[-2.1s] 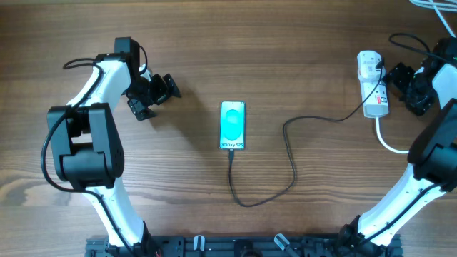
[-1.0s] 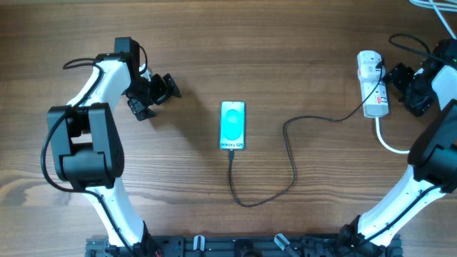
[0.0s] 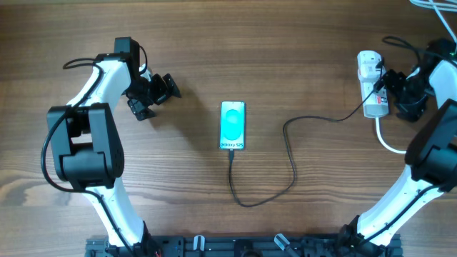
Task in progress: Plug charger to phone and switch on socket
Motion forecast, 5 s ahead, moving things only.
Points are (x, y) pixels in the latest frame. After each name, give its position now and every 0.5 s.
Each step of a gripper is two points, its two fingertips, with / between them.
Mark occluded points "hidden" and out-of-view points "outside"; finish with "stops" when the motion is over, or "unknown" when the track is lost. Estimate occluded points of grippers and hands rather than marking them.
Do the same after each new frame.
robot's right gripper: (376, 93)/(400, 116) (389, 69)/(411, 93) (374, 71)/(397, 93) (373, 70)/(396, 92) (375, 71)/(399, 93) (375, 74)/(399, 97) (379, 71)/(404, 93) (378, 74)/(403, 95) (376, 81)/(401, 103) (382, 93)/(409, 114) (392, 74)/(419, 96)

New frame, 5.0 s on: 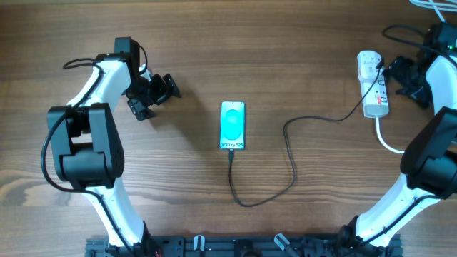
robot's right gripper: (392, 74)/(419, 96) (401, 55)/(427, 78) (401, 55)/(427, 78) (401, 55)/(427, 78) (401, 55)/(427, 78) (401, 55)/(427, 78) (401, 55)/(427, 78) (401, 55)/(427, 78) (397, 54)/(424, 76) (413, 7)/(445, 33) outside

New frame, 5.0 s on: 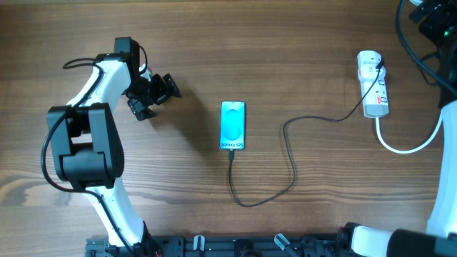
robot's right gripper: outside (359, 66)/(395, 84) (344, 105)/(376, 122) (341, 127)/(371, 145) (334, 138)/(364, 153) (332, 148)/(362, 162) (326, 136)/(363, 138) (334, 130)/(374, 130) stops

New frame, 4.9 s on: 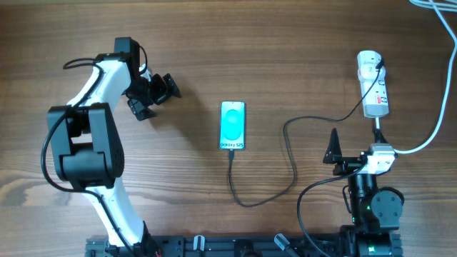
robot's left gripper: (156, 115)/(180, 97) (153, 112)/(178, 94) (126, 92)/(154, 74) (136, 132)/(164, 121) (137, 153)/(166, 145) (135, 167)/(165, 158) (120, 144)/(153, 137) (120, 138)/(156, 135) stops

